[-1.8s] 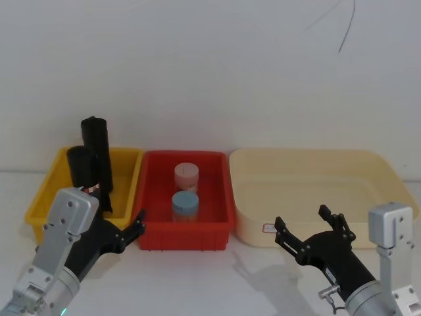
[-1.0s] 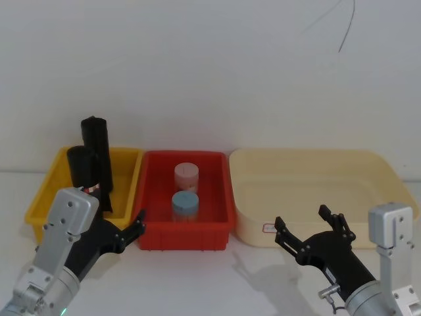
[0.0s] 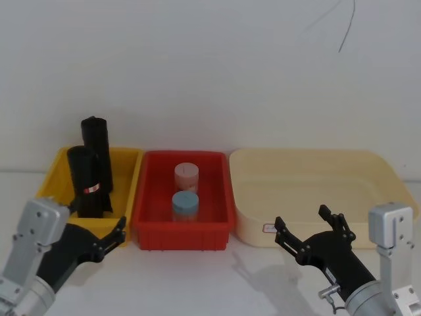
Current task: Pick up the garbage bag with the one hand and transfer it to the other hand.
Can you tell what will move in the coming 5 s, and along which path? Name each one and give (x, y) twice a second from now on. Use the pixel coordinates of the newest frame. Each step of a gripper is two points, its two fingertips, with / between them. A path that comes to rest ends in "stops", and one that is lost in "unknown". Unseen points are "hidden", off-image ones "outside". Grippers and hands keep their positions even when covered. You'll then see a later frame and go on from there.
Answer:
black garbage bag roll: (87, 183) (87, 183) (87, 183) (87, 183) (87, 183) (87, 183) (87, 177) (86, 169) (86, 161) (121, 154) (164, 147)
robot's left gripper: (80, 199)/(123, 219) (54, 195)/(98, 213) (38, 188)/(82, 205) (41, 183)/(82, 200) (49, 175)/(88, 191) (58, 166)/(96, 181) (64, 161)/(102, 174) (75, 159)/(97, 167) (77, 139)/(96, 147) (95, 105)/(114, 115) (148, 100)/(166, 110)

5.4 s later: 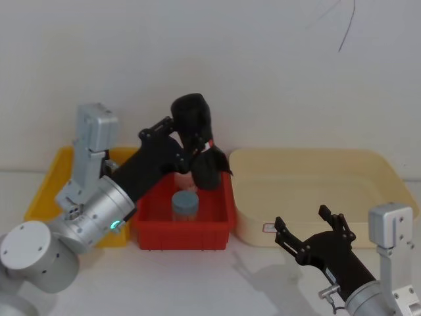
black garbage bag roll: (199, 141) (220, 150) (235, 157) stops
robot's left gripper: (192, 113)/(208, 123) (218, 124)/(233, 134) (229, 129)/(243, 139) (232, 131)/(246, 140) stops
robot's right gripper: (277, 222)/(319, 209) (277, 222)/(319, 209) (275, 221)/(317, 207) (256, 222)/(297, 198) (229, 218)/(265, 187) (224, 207)/(259, 175) (220, 203)/(253, 171) (213, 202)/(245, 170) (215, 195)/(247, 165) (217, 186)/(240, 166) (221, 182)/(238, 167)

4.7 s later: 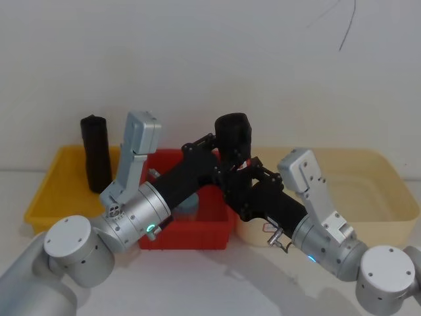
black garbage bag roll: (236, 161) (237, 158) (239, 152) (251, 146) (263, 139) (276, 132) (321, 152) (366, 172) (360, 169) stops
robot's left gripper: (233, 131)/(247, 141) (232, 131)/(248, 141) (225, 126)/(256, 147) (224, 126)/(256, 148) (224, 126)/(256, 148) (224, 126)/(256, 148) (224, 126)/(256, 148) (224, 126)/(256, 148) (224, 126)/(256, 148) (216, 124)/(250, 146) (176, 115)/(213, 136)
robot's right gripper: (220, 184)/(237, 168) (222, 180)/(240, 165) (224, 174)/(241, 159) (221, 172)/(239, 157) (227, 168)/(245, 153) (265, 152)/(283, 138) (318, 144)/(335, 133) (341, 149)/(373, 132) (332, 133)/(367, 110) (291, 134)/(323, 105) (236, 156)/(265, 122)

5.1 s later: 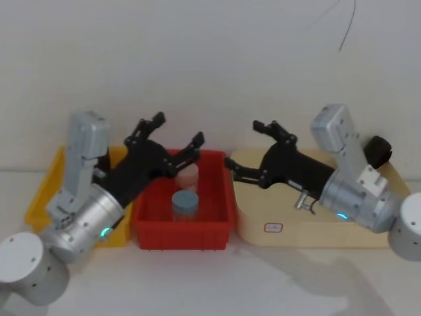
toothpick jar with blue lid: (185, 209) (185, 209) (185, 209) (185, 209) (185, 209) (186, 209) (187, 208) (192, 201) (211, 179) (256, 151) (296, 164)
robot's left gripper: (163, 114)/(201, 134) (94, 113)/(139, 132) (11, 122)/(63, 139) outside/(30, 144) outside/(19, 145) outside/(16, 146) stops
robot's right gripper: (223, 161)/(251, 127) (188, 178)/(212, 142) (170, 186)/(193, 154) (172, 189)/(195, 163) (172, 203)/(194, 177) (173, 212)/(194, 186) (177, 208)/(197, 186) (182, 201)/(197, 186) (198, 172)/(214, 157) (256, 136)/(275, 123) (289, 158)/(308, 145)

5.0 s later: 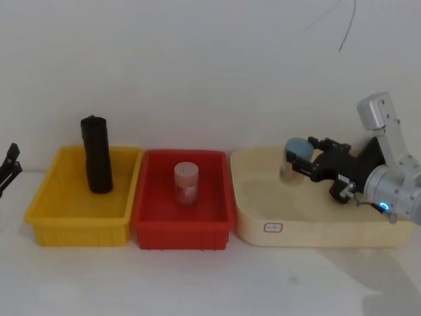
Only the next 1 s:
toothpick jar with blue lid: (296, 161) (303, 201) (301, 197)
robot's right gripper: (288, 157)/(307, 144) (287, 173)/(315, 154) (284, 155)/(315, 135)

